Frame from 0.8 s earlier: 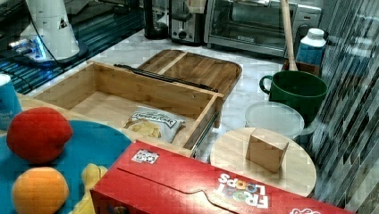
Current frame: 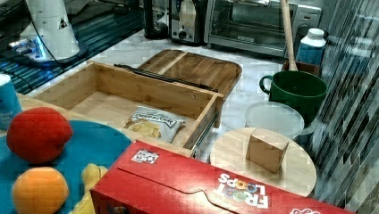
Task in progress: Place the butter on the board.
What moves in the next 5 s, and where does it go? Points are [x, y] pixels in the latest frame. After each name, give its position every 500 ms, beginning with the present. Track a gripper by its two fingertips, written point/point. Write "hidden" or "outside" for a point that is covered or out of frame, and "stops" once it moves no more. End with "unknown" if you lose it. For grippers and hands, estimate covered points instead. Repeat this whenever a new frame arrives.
stick of butter: hidden hidden hidden [174, 38] [185, 41] [184, 48] [176, 57] [174, 57] [172, 58] stops
black robot gripper: outside outside outside [172, 33]/[183, 37] [182, 36]/[194, 40] [181, 42]/[193, 46] [173, 51]/[184, 56] [170, 47]/[187, 53] [167, 43]/[189, 51] [166, 39]/[192, 48] [169, 37]/[197, 46]

